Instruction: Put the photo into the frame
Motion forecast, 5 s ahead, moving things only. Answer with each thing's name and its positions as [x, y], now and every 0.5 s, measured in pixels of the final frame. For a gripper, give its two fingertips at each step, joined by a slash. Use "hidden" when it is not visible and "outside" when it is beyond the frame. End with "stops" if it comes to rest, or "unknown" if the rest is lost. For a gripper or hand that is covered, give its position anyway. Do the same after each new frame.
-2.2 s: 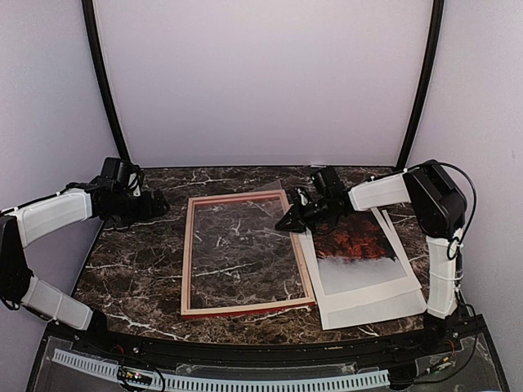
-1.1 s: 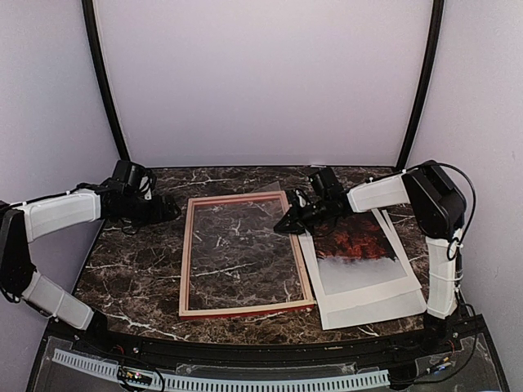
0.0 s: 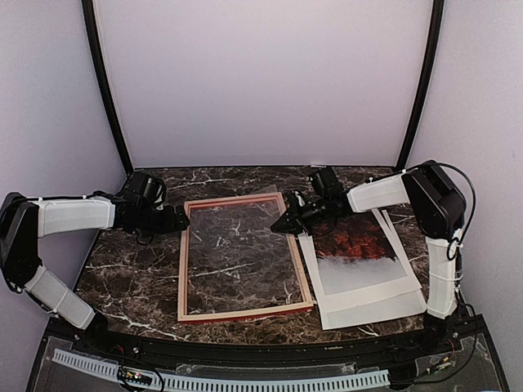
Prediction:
wooden picture frame: [239, 255] [239, 255] [239, 255] [240, 255] [240, 255] [240, 255] [240, 255] [239, 255] [234, 254] [229, 252] [228, 252]
clear plastic sheet: [239, 252] [239, 252] [239, 254] [240, 255] [240, 255] [240, 255] [240, 255] [239, 255] [234, 254] [229, 252] [228, 252]
robot's left gripper: [161, 228]/[189, 222] [161, 227]/[188, 222] [170, 225]/[197, 219] [221, 230]/[247, 227] [236, 243]/[262, 242] [218, 232]/[247, 235] [175, 228]/[200, 232] [178, 243]/[192, 246] [173, 239]/[182, 240] [162, 216]/[184, 219] [183, 197]/[206, 196]
robot's right gripper: [272, 230]/[272, 230] [272, 230]/[272, 231] [270, 232]/[277, 239] [272, 234]/[284, 240] [279, 227]/[294, 232] [318, 224]/[334, 228] [329, 233]/[346, 237] [328, 235]/[346, 239] [340, 233]/[358, 237] [377, 226]/[398, 229] [376, 233]/[395, 235]

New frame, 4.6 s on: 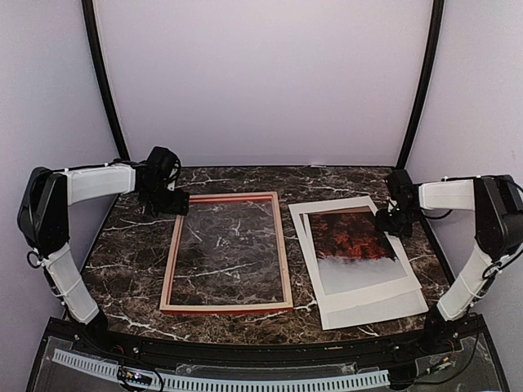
wooden picture frame: [228, 252] [228, 252] [228, 252] [228, 252] [228, 252] [228, 252] [222, 252] [216, 253] stops
clear plastic sheet: [228, 252] [228, 252] [228, 252] [228, 252] [228, 252] [228, 252] [222, 252] [216, 253] stops
white mat border: [350, 250] [350, 250] [349, 249] [345, 246] [341, 247] [341, 247] [341, 247] [341, 247] [341, 247] [340, 246] [338, 241]
robot's left gripper: [164, 209]/[188, 210] [195, 203]/[219, 204] [216, 213]/[239, 215] [228, 214]/[251, 218] [245, 216]/[267, 221] [288, 232]/[309, 238] [287, 238]/[309, 244] [275, 235]/[297, 241] [283, 241]/[303, 245] [292, 243]/[308, 244] [294, 243]/[309, 244]
robot's right gripper: [377, 231]/[396, 234] [378, 233]/[396, 235] [381, 233]/[394, 235] [387, 234]/[392, 234] [386, 237]/[390, 238] [383, 237]/[389, 239] [380, 236]/[389, 239] [379, 235]/[390, 239] [377, 235]/[389, 239] [380, 234]/[388, 239] [376, 239]/[381, 243]

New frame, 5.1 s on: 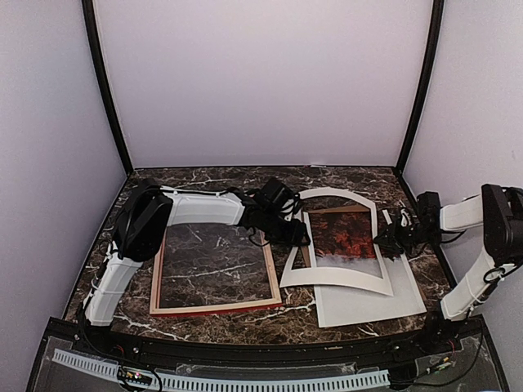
white mat border: [336, 241] [334, 242] [333, 252] [330, 254] [311, 245] [262, 242] [248, 246] [248, 248] stops
robot's left gripper: [294, 243]/[309, 244] [292, 243]/[303, 245] [289, 243]/[296, 244] [282, 239]/[290, 241] [273, 217]/[281, 219] [213, 205]/[222, 207] [154, 218]/[166, 217] [181, 222]/[203, 219] [189, 220]/[209, 215] [189, 218]/[210, 214] [185, 217]/[206, 213]
robot's right gripper: [375, 240]/[379, 245] [372, 240]/[377, 245] [372, 237]/[379, 245] [375, 226]/[385, 235] [380, 222]/[391, 232] [380, 214]/[391, 225] [374, 218]/[384, 229] [308, 238]/[321, 245] [286, 254]/[299, 260] [284, 253]/[296, 261] [287, 256]/[289, 258]

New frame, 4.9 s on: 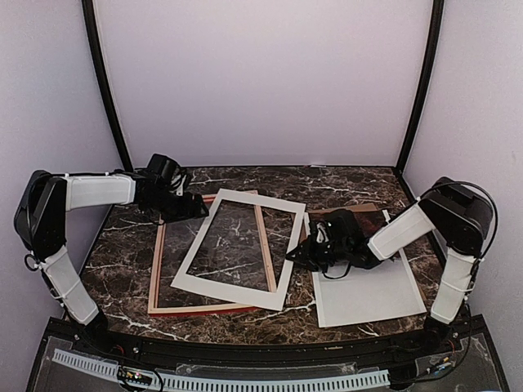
wooden picture frame: [212, 253] [212, 253] [212, 253] [212, 253] [219, 253] [226, 253] stops
clear plastic sheet: [212, 253] [212, 253] [212, 253] [212, 253] [219, 253] [226, 253] stops
white mat border: [244, 247] [238, 247] [232, 246] [229, 249] stops
robot's left gripper: [186, 217]/[208, 213] [161, 221]/[182, 214] [150, 229]/[171, 221] [158, 234]/[176, 225] [167, 235]/[185, 226] [171, 236]/[189, 227] [169, 236]/[187, 227] [166, 234]/[184, 226] [165, 233]/[182, 227] [166, 232]/[177, 230] [166, 236]/[178, 234]
robot's right gripper: [287, 257]/[290, 260] [285, 246]/[285, 247] [278, 238]/[279, 239] [275, 240]/[276, 240] [272, 240]/[272, 240] [271, 240]/[271, 240] [271, 244]/[271, 245] [269, 245]/[277, 249] [272, 238]/[286, 243] [282, 237]/[297, 241] [307, 234]/[322, 238]

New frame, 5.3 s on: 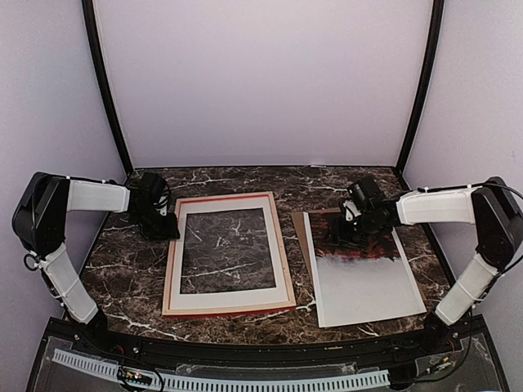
red and white photo: [359, 265] [359, 265] [359, 265] [359, 265] [359, 265] [358, 265] [352, 268] [351, 268] [349, 268] [346, 269] [345, 269]
robot's left gripper: [167, 237]/[178, 236] [154, 234]/[171, 235] [176, 211]/[201, 209] [261, 225]/[286, 228] [312, 247]/[334, 252] [313, 259]/[334, 263] stops
robot's right gripper: [324, 241]/[339, 245] [380, 233]/[398, 240] [394, 241]/[409, 248] [391, 238]/[405, 245] [391, 238]/[404, 245] [389, 238]/[401, 245] [389, 242]/[397, 247] [387, 241]/[395, 246] [388, 242]/[393, 246] [388, 246]/[391, 248] [387, 248]/[388, 248]

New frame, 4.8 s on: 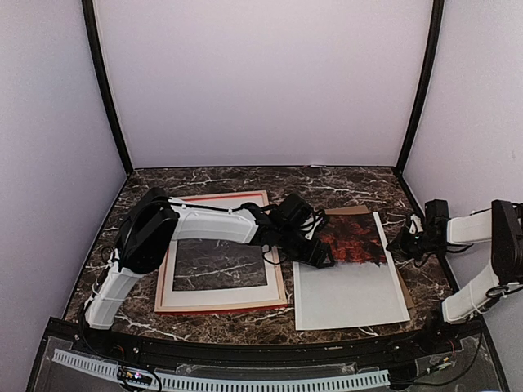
red and white photo: [344, 269] [346, 267] [348, 257] [339, 242] [328, 244] [319, 250] [317, 251] [316, 249] [313, 244] [298, 232] [247, 197]
robot's left gripper: [314, 261]/[333, 265] [314, 260]/[333, 265] [307, 246]/[332, 252] [312, 204]/[338, 206] [290, 184]/[313, 176] [280, 190]/[300, 181] [285, 192]/[298, 186] [287, 196]/[293, 193] [288, 195]/[288, 195] [287, 185]/[287, 185] [197, 164]/[197, 164]
robot's right gripper: [387, 247]/[389, 248] [388, 245]/[389, 245] [393, 218]/[393, 218] [366, 179]/[366, 180] [322, 196]/[322, 196] [302, 204]/[302, 204] [293, 207]/[293, 207] [290, 210]/[290, 210] [285, 204]/[297, 208] [327, 163]/[344, 170] [339, 179]/[357, 185]

